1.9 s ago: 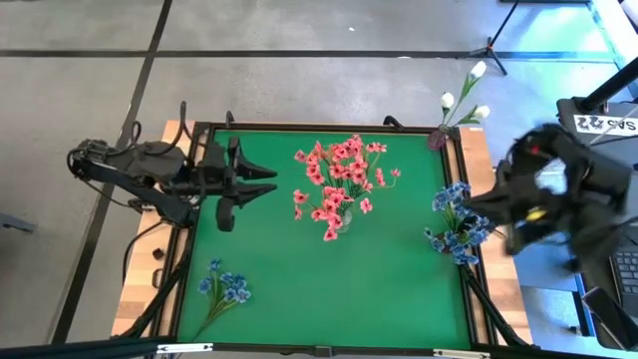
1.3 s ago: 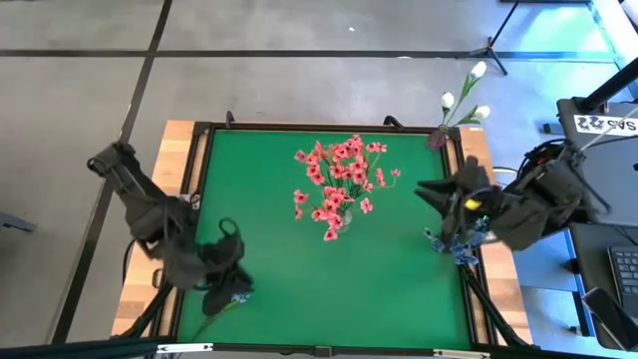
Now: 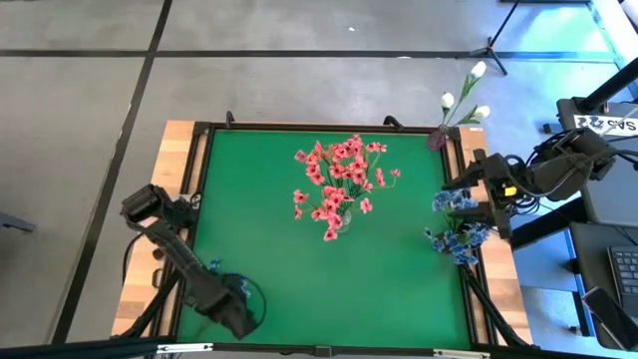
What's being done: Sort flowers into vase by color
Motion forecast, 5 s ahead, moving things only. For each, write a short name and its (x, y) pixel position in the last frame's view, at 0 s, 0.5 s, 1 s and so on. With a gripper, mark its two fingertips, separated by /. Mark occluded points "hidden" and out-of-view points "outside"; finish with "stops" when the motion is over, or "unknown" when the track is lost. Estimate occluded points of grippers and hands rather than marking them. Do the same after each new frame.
blue flower sprig: (221, 293) (220, 293) (233, 269) (278, 244) (316, 226) (354, 207) (370, 194) (376, 186) (391, 183) (427, 179) (464, 174)
robot's left gripper: (207, 315)/(219, 321) (213, 306)/(221, 311) (234, 280)/(234, 280) (285, 264)/(285, 265) (330, 261)/(330, 262) (369, 233)/(369, 235) (389, 220)/(389, 221) (389, 208)/(389, 209) (388, 204)/(388, 213) (342, 225)/(341, 238) (337, 236)/(335, 249)
robot's right gripper: (447, 215)/(442, 190) (451, 222)/(444, 199) (449, 202)/(444, 179) (450, 192)/(444, 167) (439, 214)/(431, 185) (423, 228)/(415, 197) (393, 225)/(393, 197) (384, 227)/(384, 208) (379, 210)/(379, 208) (429, 168)/(429, 166) (479, 183)/(478, 182)

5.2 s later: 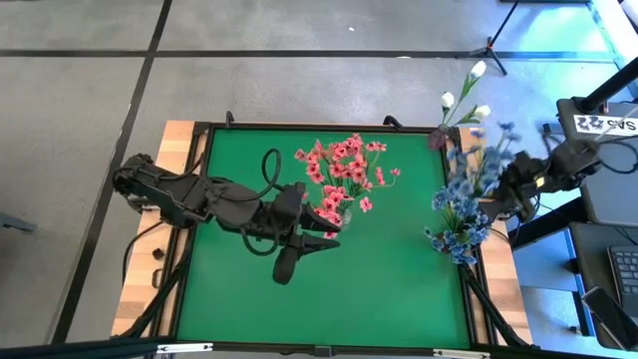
blue flower sprig: (478, 173) (457, 197) (476, 185) (510, 167) (476, 188) (464, 201) (463, 204) (461, 207) (460, 208) (462, 217) (464, 218)
robot's right gripper: (469, 195)/(468, 194) (449, 217)/(449, 216) (459, 204)/(458, 203) (498, 193)/(497, 192) (470, 209)/(470, 208) (459, 219)/(458, 218) (460, 225)/(458, 223) (464, 228)/(459, 221) (474, 223)/(466, 212) (470, 224)/(464, 217) (479, 218)/(478, 217)

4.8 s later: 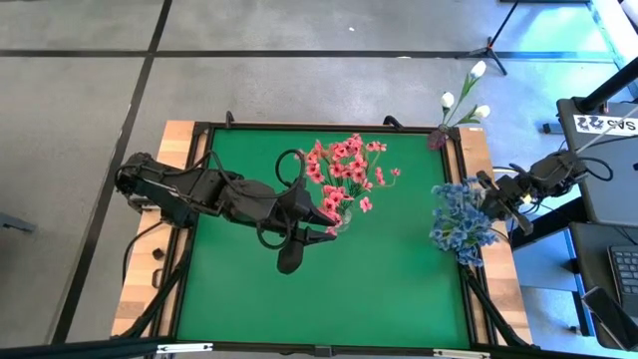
robot's left gripper: (335, 225)/(334, 237) (335, 224)/(335, 236) (334, 226)/(334, 238) (334, 228)/(333, 240) (321, 235)/(320, 248) (319, 239)/(317, 252) (301, 236)/(299, 249) (291, 233)/(288, 245) (280, 236)/(276, 249) (264, 226)/(260, 237) (264, 226)/(260, 237)
robot's right gripper: (471, 221)/(470, 220) (478, 219)/(477, 218) (504, 206)/(494, 194) (519, 192)/(511, 185) (549, 203)/(548, 203) (580, 181)/(579, 180) (576, 192)/(575, 191) (558, 178)/(558, 177) (556, 139)/(555, 139) (515, 123)/(515, 124) (484, 122)/(485, 122)

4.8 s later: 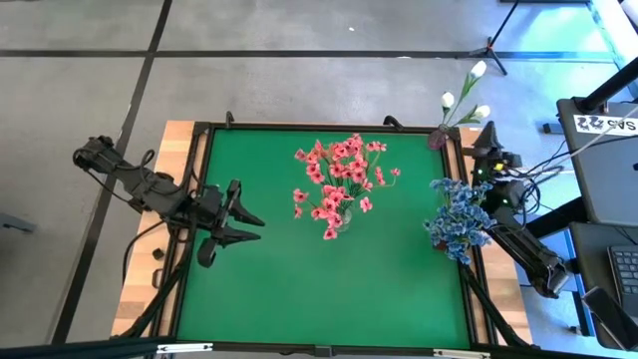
robot's left gripper: (264, 226)/(260, 237) (260, 227)/(255, 238) (269, 236)/(264, 246) (251, 218)/(246, 228) (240, 214)/(235, 223) (241, 211)/(237, 220) (245, 223)/(242, 232) stops
robot's right gripper: (491, 121)/(491, 121) (483, 129)/(484, 129) (477, 134)/(478, 135) stops

